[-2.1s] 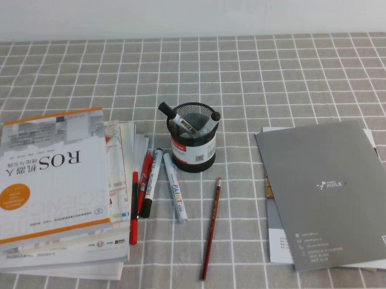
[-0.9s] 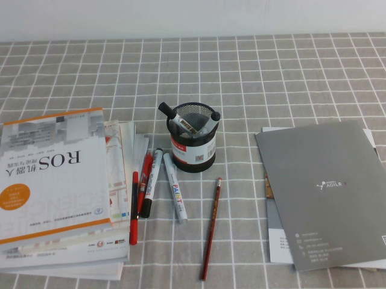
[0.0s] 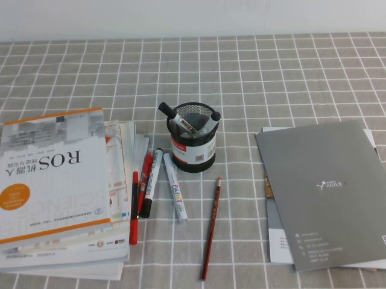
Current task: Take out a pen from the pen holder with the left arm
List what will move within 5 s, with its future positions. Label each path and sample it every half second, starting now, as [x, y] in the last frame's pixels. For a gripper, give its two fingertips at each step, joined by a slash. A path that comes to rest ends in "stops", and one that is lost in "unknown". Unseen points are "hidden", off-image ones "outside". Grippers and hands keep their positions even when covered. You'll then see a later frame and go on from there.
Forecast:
whiteboard marker with black cap: [186, 126] [186, 126] [186, 126] [186, 126] [186, 126] [186, 126] [186, 126] [187, 126] [187, 125] [189, 123] [190, 118]
black robot gripper: outside [13, 137]/[35, 182] [113, 126]/[121, 170] [137, 113]/[143, 151] [115, 107]/[144, 120] [117, 105]/[149, 102] [137, 104]/[166, 98] [148, 103]/[173, 98] [157, 102]/[177, 98] [165, 97]/[180, 95] [166, 84]/[178, 84]

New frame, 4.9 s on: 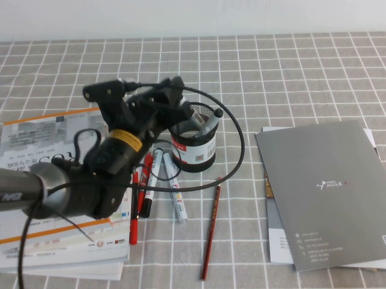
whiteboard marker with black cap: [193, 115] [177, 131] [160, 146] [153, 147] [152, 160] [104, 133] [123, 171] [133, 184] [143, 184] stops
black robot gripper: [168, 82]/[180, 82] [158, 90]/[168, 92] [148, 97]/[156, 101] [145, 95]/[150, 101] [138, 109]/[144, 115] [92, 91]/[101, 101] [121, 117]/[128, 128] [137, 128]/[142, 139] [147, 119]/[147, 137] [122, 99]/[141, 118] [71, 166]/[86, 213]

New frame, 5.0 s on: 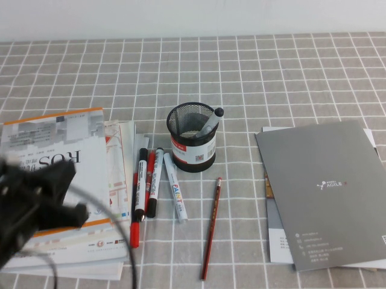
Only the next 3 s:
black robot gripper: [71, 166]/[86, 213] [59, 246]/[68, 288] [35, 241]/[42, 288] outside outside outside outside

